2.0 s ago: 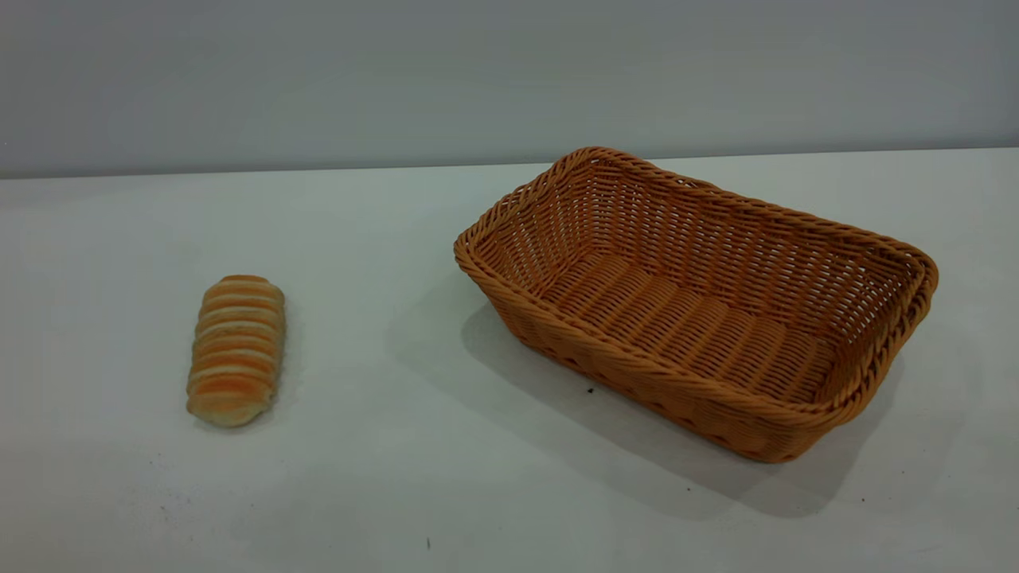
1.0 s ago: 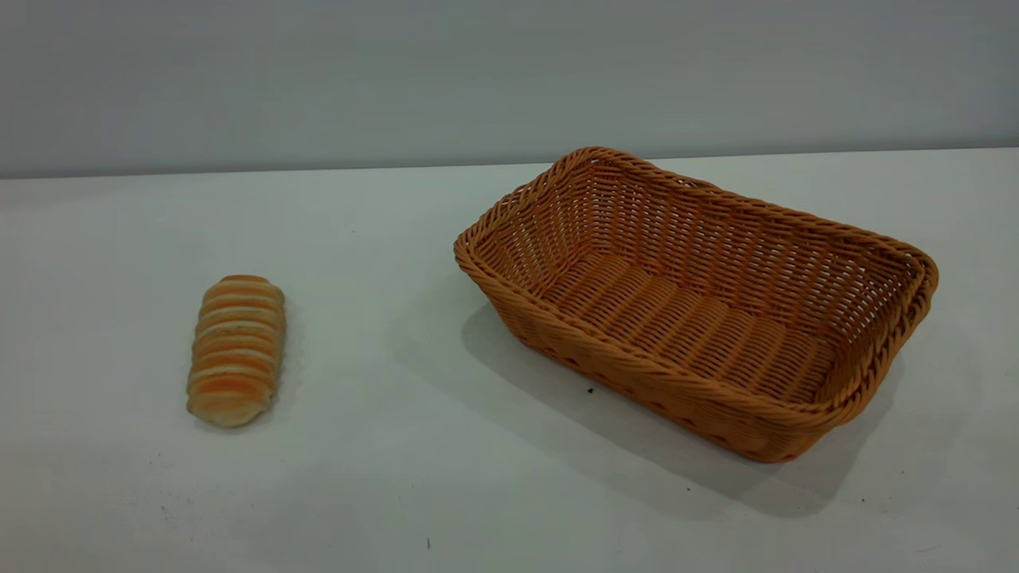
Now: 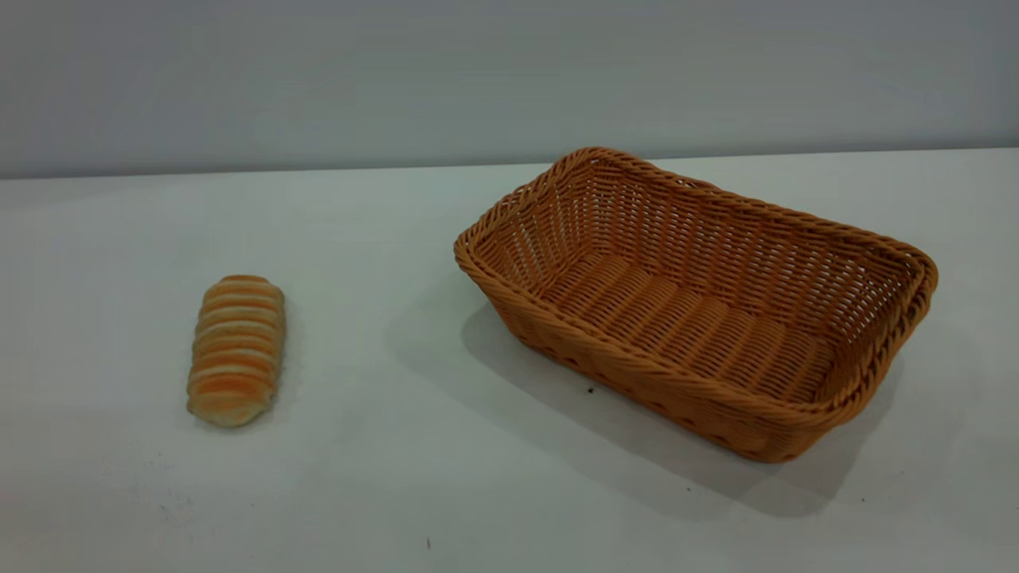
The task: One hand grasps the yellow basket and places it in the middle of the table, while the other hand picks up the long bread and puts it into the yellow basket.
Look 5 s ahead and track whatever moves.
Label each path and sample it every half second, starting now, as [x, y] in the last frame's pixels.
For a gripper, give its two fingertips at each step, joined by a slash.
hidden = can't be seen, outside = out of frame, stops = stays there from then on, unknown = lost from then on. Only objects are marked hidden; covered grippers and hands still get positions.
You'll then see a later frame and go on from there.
woven wicker basket: [697, 304] [697, 304] [697, 304] [684, 306] [666, 308] [637, 312] [565, 318] [547, 325] stops
robot's left gripper: outside outside outside outside outside outside outside outside outside outside [59, 325]/[127, 318]
robot's right gripper: outside outside [925, 240]/[995, 273] [859, 315]/[918, 354] [841, 343]/[878, 368] [804, 320]/[813, 324] [721, 278]/[730, 281] [703, 276]/[749, 292] [890, 161]/[958, 178] [996, 148]/outside [997, 157]/outside

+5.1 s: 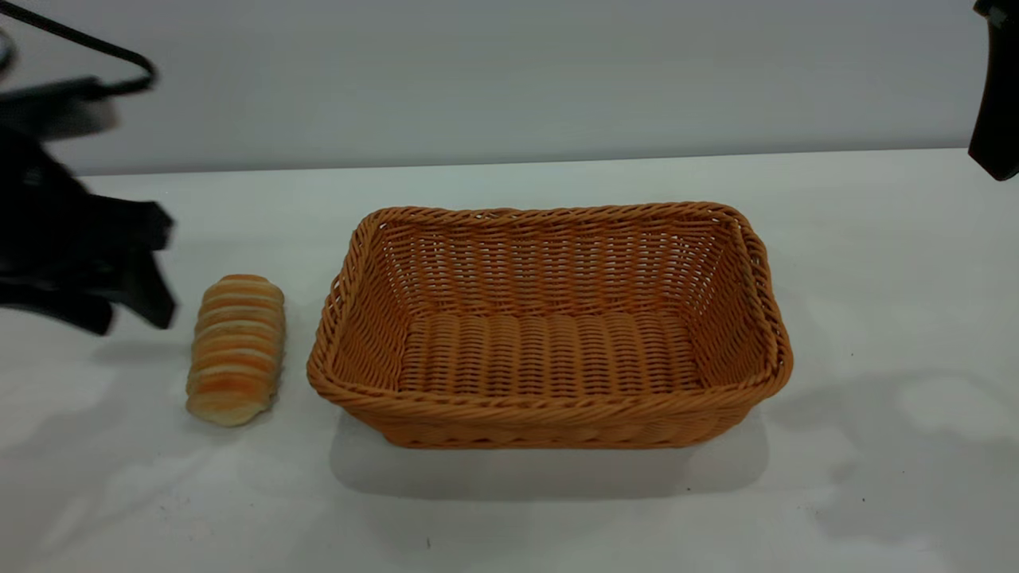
long striped bread: [236, 350] [240, 344] [303, 115] [465, 286] [471, 336] stops
robot's left gripper: [118, 317]/[178, 311] [221, 357]/[252, 355] [289, 123]/[292, 123] [442, 245]/[461, 247] [55, 16]/[131, 21] outside outside outside outside outside outside
robot's right gripper: [997, 157]/outside [997, 157]/outside [998, 159]/outside [999, 159]/outside outside outside outside outside outside outside outside

